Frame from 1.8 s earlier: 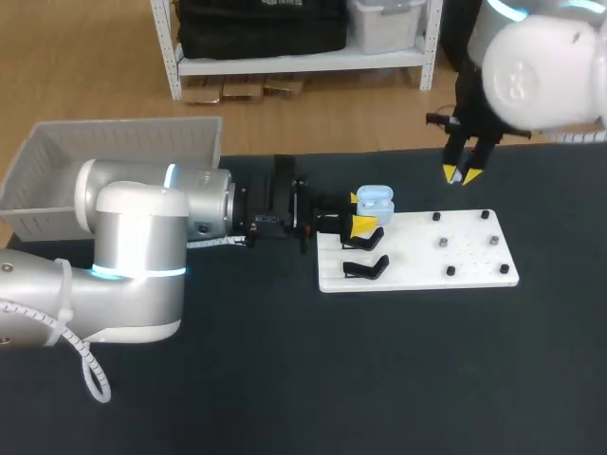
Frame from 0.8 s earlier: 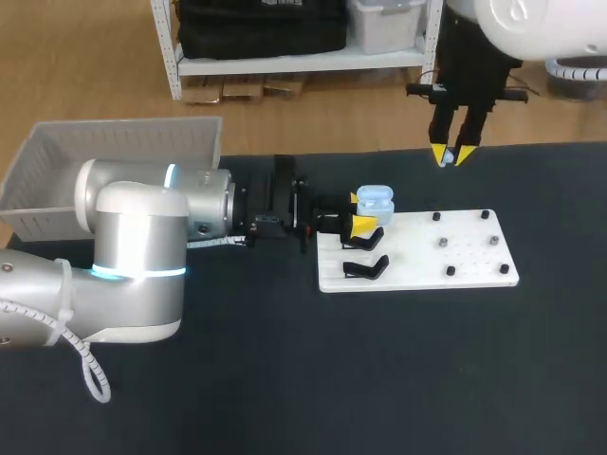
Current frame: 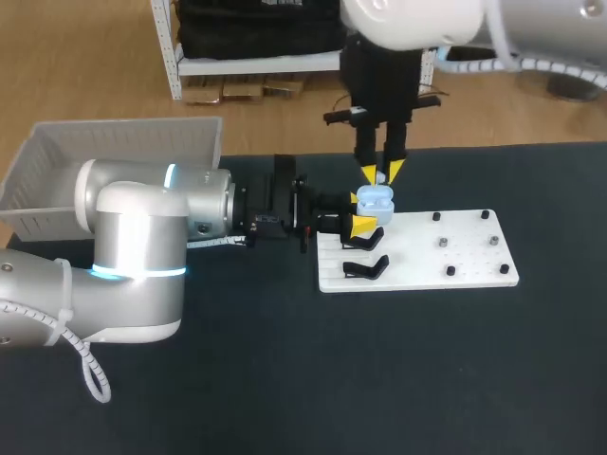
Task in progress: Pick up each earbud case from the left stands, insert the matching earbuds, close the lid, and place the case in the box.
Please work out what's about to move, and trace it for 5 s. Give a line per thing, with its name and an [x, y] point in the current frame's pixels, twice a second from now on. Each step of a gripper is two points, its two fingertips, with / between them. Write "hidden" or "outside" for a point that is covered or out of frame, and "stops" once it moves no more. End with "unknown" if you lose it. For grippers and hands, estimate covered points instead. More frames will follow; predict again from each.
light blue earbud: [379, 178] [375, 181] [374, 186] [374, 191] [374, 195] [372, 195] [368, 191] [369, 193] [372, 197] stops
robot's right gripper: [377, 183]/[388, 181] [371, 186]/[382, 184] [364, 191]/[374, 188] [369, 194]/[379, 192] [370, 201]/[380, 198] [369, 199]/[379, 197] [365, 194]/[374, 191] [366, 197]/[376, 194] stops

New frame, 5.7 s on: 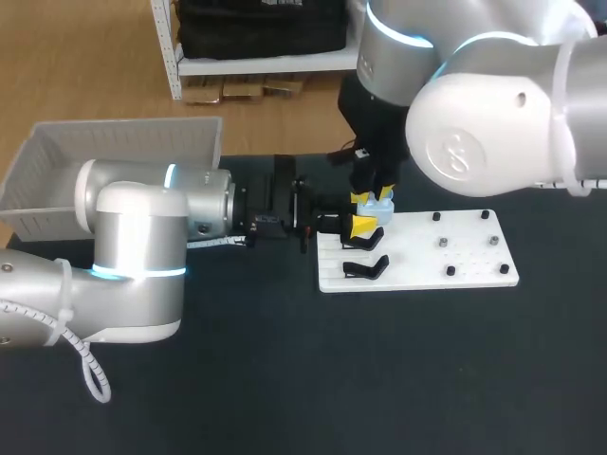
robot's right gripper: [366, 201]/[376, 198] [366, 204]/[376, 201] [365, 207]/[374, 204] [357, 209]/[377, 202] [350, 208]/[381, 197] [349, 198]/[396, 184] [379, 193]/[433, 185] [388, 200]/[440, 193] [381, 202]/[431, 195] [377, 203]/[427, 195] [381, 205]/[435, 198]

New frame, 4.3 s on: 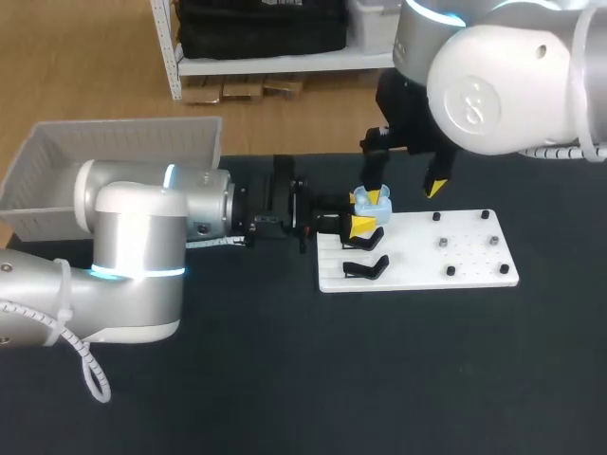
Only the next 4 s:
light blue earbud case: [373, 206] [374, 206] [374, 206] [374, 206] [374, 206] [364, 199] [340, 182] [316, 165] [218, 139]
robot's left gripper: [372, 210]/[373, 221] [373, 210]/[374, 221] [373, 210]/[374, 221] [373, 210]/[374, 221] [373, 210]/[374, 221] [373, 210]/[374, 221] [373, 210]/[374, 221] [315, 164]/[317, 176] [210, 126]/[216, 137]
robot's right gripper: [378, 203]/[428, 195] [382, 203]/[434, 195] [379, 198]/[434, 191] [381, 175]/[440, 168] [379, 180]/[435, 176] [378, 196]/[434, 192] [393, 182]/[452, 180] [417, 172]/[475, 173] [417, 173]/[475, 174]

